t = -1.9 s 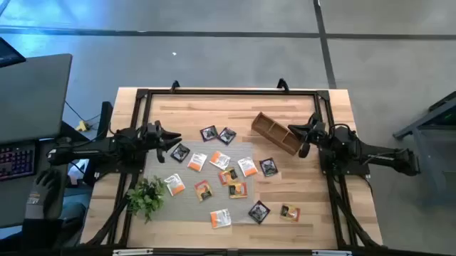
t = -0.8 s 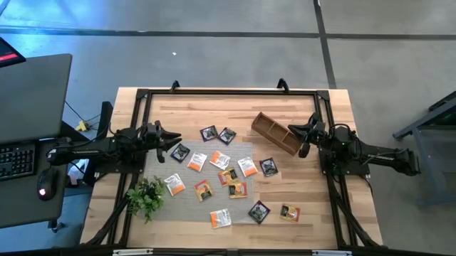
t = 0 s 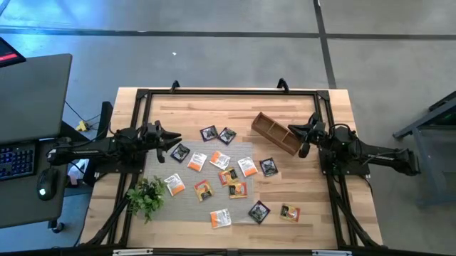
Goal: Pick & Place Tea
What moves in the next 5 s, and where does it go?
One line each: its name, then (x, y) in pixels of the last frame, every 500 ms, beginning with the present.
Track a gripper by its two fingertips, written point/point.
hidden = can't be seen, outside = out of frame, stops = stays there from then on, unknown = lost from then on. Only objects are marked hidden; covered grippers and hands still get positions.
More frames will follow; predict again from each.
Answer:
robot's left gripper: (181, 136)/(182, 140) (181, 136)/(182, 140) (181, 136)/(182, 140) (181, 136)/(182, 140) (181, 136)/(182, 140) (181, 136)/(182, 140) (180, 132)/(181, 136) (177, 125)/(179, 129) (178, 128)/(179, 132) (172, 121)/(173, 125) (174, 113)/(177, 120)
robot's right gripper: (288, 127)/(288, 126) (288, 127)/(288, 126) (288, 127)/(288, 126) (288, 127)/(288, 126) (288, 127)/(288, 126) (288, 127)/(288, 126) (288, 127)/(288, 126) (291, 121)/(292, 120) (291, 127)/(292, 124) (279, 129)/(280, 123) (248, 129)/(250, 124)

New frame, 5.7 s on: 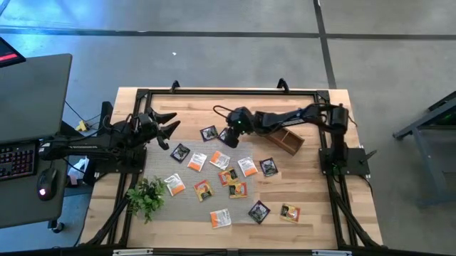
black tea packet: (227, 136) (227, 136) (228, 137) (228, 138) (228, 141) (228, 141) (228, 142) (230, 147) (237, 139) hidden (263, 118)
robot's right gripper: (225, 130)/(227, 126) (228, 134)/(230, 130) (231, 134)/(231, 134) (228, 137)/(229, 135) (231, 138)/(234, 134) (235, 141)/(238, 137) (236, 140)/(236, 140) (234, 141)/(234, 141) (241, 131)/(241, 131) (270, 115)/(271, 115) (269, 114)/(269, 114)

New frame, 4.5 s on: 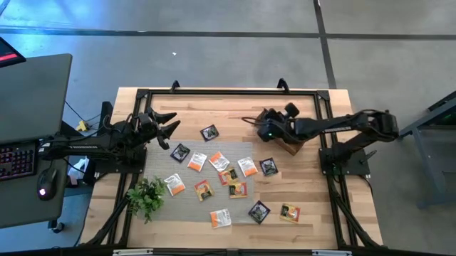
black tea packet: (269, 167) (269, 167) (269, 167) (269, 167) (269, 167) (269, 167) (269, 167) (269, 167) (265, 165) (261, 161) (258, 160)
robot's right gripper: (270, 115)/(271, 115) (269, 114)/(269, 114) (269, 117)/(270, 116) (256, 114)/(259, 111) (245, 119)/(248, 115) (247, 152)/(247, 147) (270, 169)/(269, 160) (269, 172)/(264, 163) (266, 171)/(262, 162) (253, 165)/(254, 157) (263, 159)/(261, 150)

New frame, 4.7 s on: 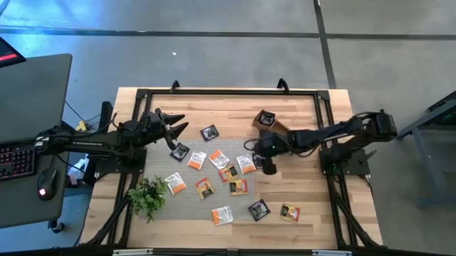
black tea packet: (259, 160) (257, 160) (254, 155) (246, 133) (239, 111) (238, 112) (236, 113) (235, 119) (232, 132) (231, 140) (237, 137)
robot's left gripper: (186, 116)/(189, 123) (186, 116)/(189, 123) (186, 116)/(189, 123) (185, 115)/(188, 122) (197, 114)/(200, 121) (232, 116)/(237, 122) (233, 115)/(236, 118) (234, 117)/(234, 117) (229, 127)/(229, 127) (230, 142)/(230, 142) (235, 138)/(235, 138)
robot's right gripper: (253, 160)/(252, 151) (262, 160)/(261, 151) (263, 159)/(262, 154) (255, 140)/(256, 138) (241, 112)/(241, 111) (241, 114)/(242, 113) (240, 114)/(240, 113) (238, 117)/(239, 115) (241, 122)/(244, 115) (239, 139)/(239, 131) (239, 139)/(239, 132)

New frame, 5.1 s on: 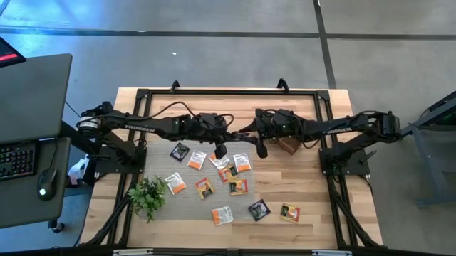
black tea packet: (238, 137) (237, 137) (239, 140) (254, 126) (264, 115) (264, 114) (263, 114) (265, 110) (263, 114) stops
robot's left gripper: (235, 138)/(235, 138) (235, 138)/(235, 138) (235, 135)/(235, 136) (233, 128)/(233, 129) (230, 120)/(230, 121) stops
robot's right gripper: (239, 138)/(239, 132) (239, 136)/(239, 135) (242, 139)/(242, 138) (248, 124)/(248, 123) (266, 115)/(266, 115) (267, 114)/(267, 114) (265, 114)/(265, 114) (268, 109)/(268, 109) (265, 113)/(266, 112) (264, 116)/(269, 113) (261, 117)/(264, 112)

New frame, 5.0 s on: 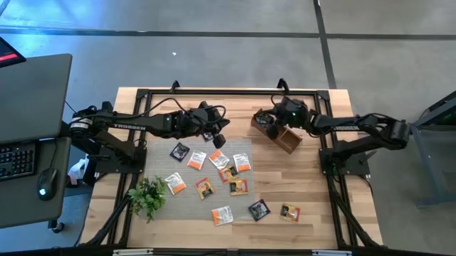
robot's left gripper: (229, 120)/(230, 121) (229, 120)/(230, 121) (228, 122)/(228, 122) (227, 121)/(227, 122) (227, 121)/(227, 121) (222, 120)/(223, 121) (222, 118)/(222, 119) (217, 116)/(218, 117) (201, 121)/(202, 121) (206, 121)/(206, 122) (208, 133)/(209, 134)
robot's right gripper: (261, 117)/(264, 112) (262, 118)/(265, 113) (263, 114)/(263, 114) (268, 113)/(268, 113) (268, 114)/(270, 113) (262, 119)/(264, 117) (266, 123)/(267, 123) (255, 120)/(255, 120) (249, 141)/(249, 138) (252, 186)/(248, 179) (259, 211)/(254, 205)

